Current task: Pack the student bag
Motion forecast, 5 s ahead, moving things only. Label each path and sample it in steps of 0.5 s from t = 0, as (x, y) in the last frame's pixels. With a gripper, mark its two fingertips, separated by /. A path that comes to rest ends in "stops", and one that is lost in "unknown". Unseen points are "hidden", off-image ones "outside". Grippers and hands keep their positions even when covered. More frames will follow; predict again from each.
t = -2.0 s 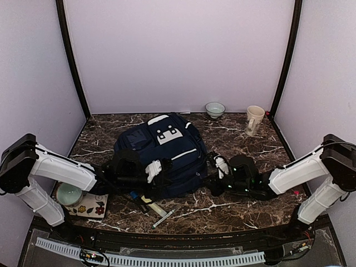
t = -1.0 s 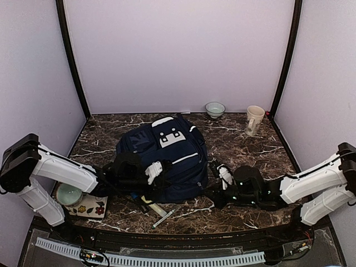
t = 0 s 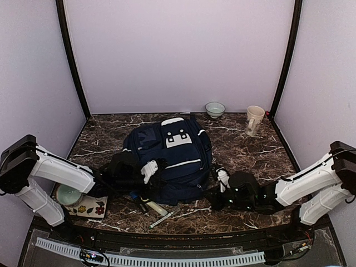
navy blue backpack: (168, 159) (168, 158) (168, 159) (167, 159) (166, 159) (164, 159) (161, 159) stops
yellow highlighter: (155, 206) (155, 206) (153, 207) (153, 207) (153, 208) (147, 209) (145, 209) stops
left gripper: (165, 183)/(164, 186) (162, 179)/(161, 183) (173, 180)/(172, 183) (189, 182)/(187, 186) (191, 184)/(189, 187) (184, 183)/(183, 186) (179, 182)/(178, 185) (176, 179)/(175, 182) (176, 179)/(175, 181) (178, 179)/(177, 182) (178, 181)/(177, 184)
right gripper: (202, 192)/(203, 194) (206, 186)/(207, 189) (203, 189)/(203, 191) (199, 191)/(200, 193) (200, 190)/(201, 193) (201, 185)/(202, 187) (200, 179)/(201, 181) (201, 173)/(202, 175) stops

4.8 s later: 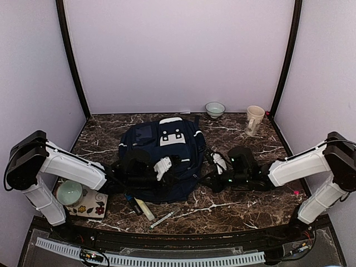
navy blue backpack: (161, 158) (162, 159) (163, 159) (167, 161) (170, 163) (172, 165) (172, 164) (172, 163) (170, 159) (168, 155) (168, 155)
left gripper: (179, 180)/(177, 183) (177, 182)/(176, 185) (179, 182)/(178, 185) (187, 182)/(184, 187) (194, 183)/(191, 188) (198, 184)/(193, 189) (190, 186)/(187, 191) (183, 186)/(181, 189) (176, 179)/(174, 183) (168, 173)/(167, 176) (167, 172)/(166, 175)
right gripper: (199, 180)/(200, 182) (210, 164)/(211, 166) (210, 159)/(210, 162) (215, 157)/(218, 163) (221, 156)/(225, 164) (222, 156)/(227, 165) (213, 160)/(217, 168) (207, 164)/(210, 170) (207, 164)/(209, 171) (206, 164)/(208, 171) (195, 167)/(198, 173)

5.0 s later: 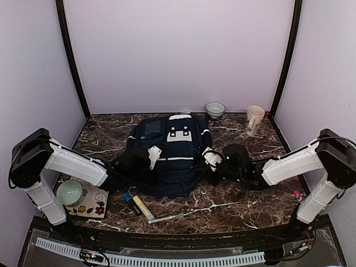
navy blue backpack: (168, 155) (168, 155) (169, 154) (169, 154) (170, 154) (172, 155) (174, 156) (175, 156) (176, 155) stops
left gripper: (167, 172)/(166, 175) (166, 172)/(165, 175) (162, 170)/(160, 173) (158, 168)/(156, 172) (150, 166)/(148, 171) (142, 166)/(140, 173) (141, 170)/(140, 177) (146, 175)/(145, 179) (151, 175)/(149, 178) stops
right gripper: (195, 167)/(198, 174) (192, 168)/(195, 172) (192, 167)/(194, 171) (192, 165)/(194, 168) (193, 163)/(195, 166) (203, 161)/(204, 163) (208, 160)/(210, 162) (209, 160)/(210, 162) (208, 159)/(210, 162) (206, 159)/(208, 162) (205, 160)/(207, 163)

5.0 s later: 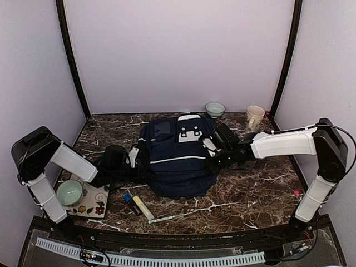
navy blue backpack: (179, 155) (184, 159) (186, 160) (187, 158) (187, 156) stops
left gripper: (153, 174)/(152, 177) (153, 173)/(151, 176) (154, 167)/(153, 170) (155, 156)/(153, 159) (154, 150)/(152, 153) (155, 150)/(153, 154) (155, 155)/(153, 160) (154, 161)/(152, 165) (153, 162)/(151, 167) (152, 165)/(150, 169) (153, 161)/(151, 166)
right gripper: (205, 160)/(207, 162) (204, 166)/(205, 169) (199, 168)/(201, 171) (191, 168)/(193, 170) (184, 165)/(187, 169) (185, 163)/(188, 168) (194, 163)/(197, 170) (197, 171)/(201, 176) (189, 176)/(194, 180) (183, 178)/(188, 181) (182, 175)/(188, 179)

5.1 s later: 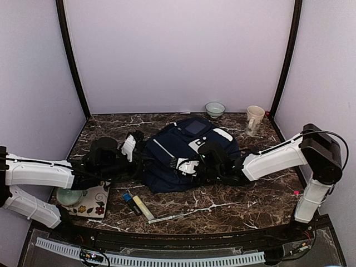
navy blue backpack: (189, 155) (189, 154) (187, 154) (186, 153) (186, 152) (186, 152) (186, 151) (188, 151) (189, 153) (192, 156) (194, 162)
left gripper: (154, 160)/(151, 165) (166, 168)/(164, 172) (176, 168)/(174, 172) (181, 168)/(179, 171) (181, 168)/(180, 171) (181, 168)/(180, 171) (181, 168)/(179, 171) (182, 166)/(181, 169) (181, 166)/(179, 169) (170, 163)/(168, 167) (166, 164)/(165, 168)
right gripper: (182, 175)/(188, 178) (185, 172)/(190, 175) (189, 169)/(192, 172) (192, 168)/(195, 170) (192, 167)/(195, 169) (191, 163)/(194, 165) (189, 160)/(192, 162) (190, 157)/(193, 160) (189, 158)/(192, 160) (188, 161)/(191, 165) (193, 166)/(196, 170)

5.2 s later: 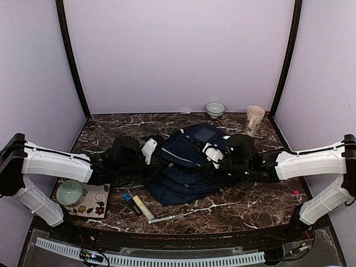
left gripper: (166, 166)/(165, 170) (177, 177)/(175, 181) (176, 177)/(175, 180) (175, 175)/(173, 179) (172, 174)/(170, 177) (165, 170)/(164, 172) (161, 165)/(159, 168) (158, 164)/(156, 166) (158, 166)/(156, 169) (160, 168)/(159, 171) (166, 174)/(165, 177)
right gripper: (196, 167)/(199, 172) (184, 181)/(189, 187) (182, 180)/(186, 184) (183, 178)/(185, 182) (186, 177)/(188, 180) (187, 174)/(189, 177) (180, 169)/(184, 173) (176, 168)/(181, 173) (178, 176)/(182, 180) (183, 179)/(186, 182) (184, 174)/(187, 177)

